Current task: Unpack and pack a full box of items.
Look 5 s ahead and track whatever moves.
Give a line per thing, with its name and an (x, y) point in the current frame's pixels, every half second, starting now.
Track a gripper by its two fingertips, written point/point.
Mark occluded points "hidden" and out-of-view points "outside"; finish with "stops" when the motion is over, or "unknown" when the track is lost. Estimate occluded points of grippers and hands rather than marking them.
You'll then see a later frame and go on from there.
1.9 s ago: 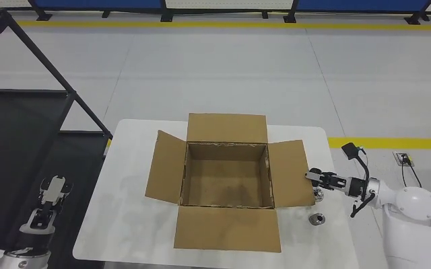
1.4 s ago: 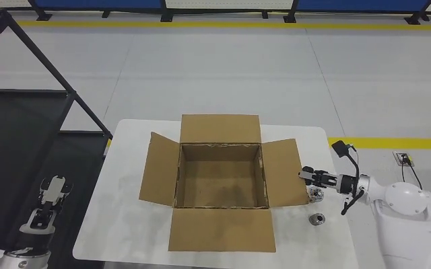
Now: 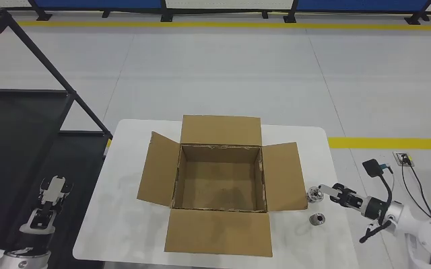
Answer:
small metal cylinder: (317, 219) (317, 219) (317, 219) (316, 217) (313, 199) (281, 180) (228, 182) (218, 179) (217, 179) hidden hidden
right gripper: (319, 187)/(331, 189) (315, 222)/(327, 223) (309, 228)/(322, 226) (306, 219)/(318, 213) (308, 201)/(319, 194) (276, 182)/(287, 175) (222, 185)/(232, 178) (211, 183)/(224, 176) (209, 182)/(222, 175) (208, 183)/(222, 175) (198, 182)/(223, 169)

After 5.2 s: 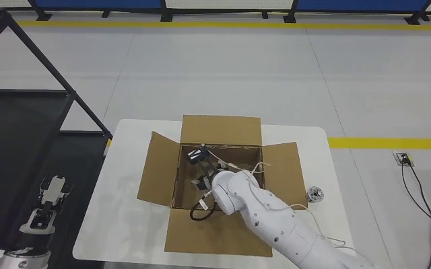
wide perforated metal cylinder: (315, 194) (315, 194) (315, 194) (315, 194) (319, 193) (320, 176) (262, 171) (225, 183) stops
left gripper: (59, 177)/(55, 179) (59, 177)/(55, 179) (59, 177)/(55, 179) (59, 177)/(55, 179) (59, 177)/(55, 179) (59, 177)/(55, 179) (59, 177)/(55, 179) (59, 177)/(55, 179) (59, 177)/(55, 179) (59, 177)/(55, 179) (78, 177)/(68, 179)
right gripper: (192, 182)/(224, 165) (246, 170)/(272, 165) (302, 189)/(315, 188) (309, 197)/(319, 190) (312, 196)/(320, 187) (313, 178)/(323, 170) (253, 172)/(267, 166) (216, 186)/(231, 176) (211, 187)/(234, 171) (208, 190)/(232, 176) (209, 185)/(230, 183)

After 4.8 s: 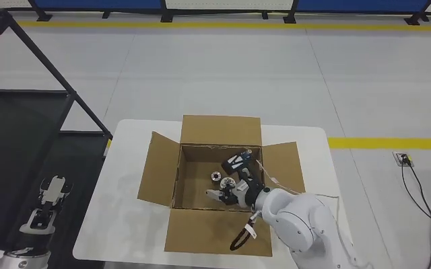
left gripper: (59, 177)/(55, 179) (106, 178)/(88, 180) (158, 191)/(136, 182) (189, 197)/(165, 183) (212, 201)/(186, 184) (221, 203)/(194, 186) (223, 206)/(196, 189) (225, 208)/(199, 191) (226, 206)/(199, 189) (213, 198)/(187, 179) (185, 200)/(162, 181)
right gripper: (206, 192)/(226, 186) (214, 175)/(235, 177) (286, 153)/(297, 169) (296, 160)/(306, 174) (270, 173)/(280, 179) (245, 177)/(248, 180) (229, 180)/(238, 183) (219, 185)/(232, 185) (219, 184)/(233, 182) (230, 167)/(240, 172) (240, 144)/(248, 156)

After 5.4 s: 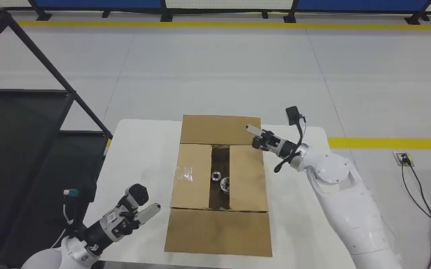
left gripper: (160, 206)/(141, 186) (161, 234)/(146, 217) (185, 258)/(170, 240) (185, 247)/(169, 232) (150, 230)/(140, 220) (116, 202)/(115, 207) (115, 180)/(121, 200) (128, 172)/(136, 196) (141, 165)/(151, 193) (147, 162)/(158, 188) (147, 162)/(157, 184)
right gripper: (246, 126)/(254, 143) (258, 111)/(266, 131) (254, 114)/(259, 134) (257, 110)/(260, 128) (258, 108)/(257, 123) (242, 126)/(243, 137) (223, 148)/(230, 158) (215, 156)/(223, 165) (207, 163)/(215, 172) (203, 167)/(211, 176) (203, 166)/(211, 176)

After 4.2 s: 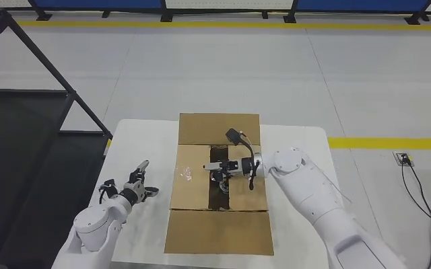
clear tape strip: (176, 173) (174, 173) (172, 173) (170, 173) stops
left gripper: (147, 161)/(158, 191) (147, 162)/(157, 186) (147, 163)/(156, 182) (147, 163)/(156, 177) (146, 165)/(152, 174) (143, 165)/(150, 174) (143, 169)/(149, 175) (145, 172)/(153, 188) (147, 172)/(156, 191) (148, 170)/(155, 182) (147, 169)/(153, 175)

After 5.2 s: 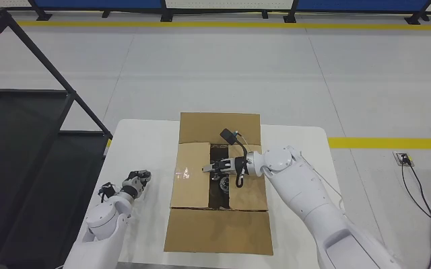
cardboard box: (219, 181) (219, 180) (220, 180) (220, 180) (220, 180) (221, 178) (224, 176) stops
small metal cylinder: (215, 176) (215, 175) (215, 175) (215, 175) (215, 175) (217, 174) (220, 171) stops
clear tape strip: (168, 173) (163, 172) (159, 172) (156, 172) (154, 167) (155, 165) (157, 164) stops
left gripper: (147, 171)/(150, 174) (140, 171)/(143, 174) (132, 173)/(135, 176) (127, 175)/(129, 177) (121, 167)/(135, 184) (117, 164)/(135, 186) (117, 163)/(135, 186) (111, 159)/(130, 182) (113, 160)/(132, 182) stops
right gripper: (202, 169)/(208, 173) (203, 168)/(209, 172) (203, 168)/(209, 172) (203, 168)/(209, 172) (203, 168)/(209, 172) (204, 164)/(212, 171) (207, 150)/(217, 162) (211, 140)/(228, 146) (209, 148)/(224, 155) (207, 156)/(220, 164) (206, 161)/(218, 169)

